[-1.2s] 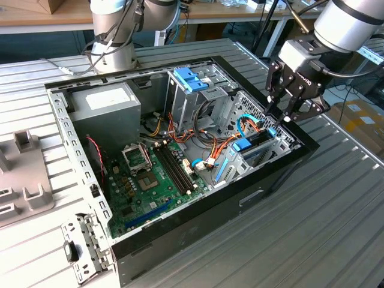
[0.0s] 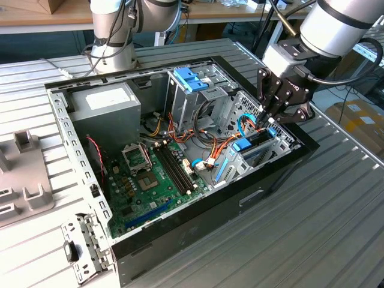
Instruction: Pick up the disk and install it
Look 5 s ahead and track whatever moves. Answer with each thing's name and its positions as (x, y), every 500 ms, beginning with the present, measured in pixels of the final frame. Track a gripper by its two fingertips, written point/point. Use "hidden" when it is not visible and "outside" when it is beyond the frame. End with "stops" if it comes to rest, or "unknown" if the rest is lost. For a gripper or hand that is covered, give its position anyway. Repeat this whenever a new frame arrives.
gripper: (263, 122)/(264, 124) (263, 124)/(265, 127) (262, 125)/(264, 128) (262, 126)/(264, 129) (261, 127)/(263, 130) (260, 129)/(262, 131) (260, 130)/(262, 132) (260, 131)/(262, 133) (259, 131)/(262, 133) (259, 129)/(263, 134) (261, 125)/(265, 130)

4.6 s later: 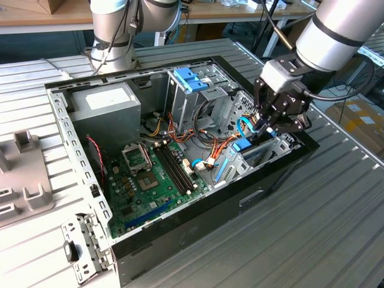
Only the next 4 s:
gripper: (259, 128)/(263, 133) (261, 124)/(265, 129) (262, 126)/(262, 126) (261, 128)/(261, 128) (260, 131)/(261, 131) (261, 131)/(261, 131) (265, 125)/(265, 125) (270, 117)/(270, 118) (274, 114)/(274, 114)

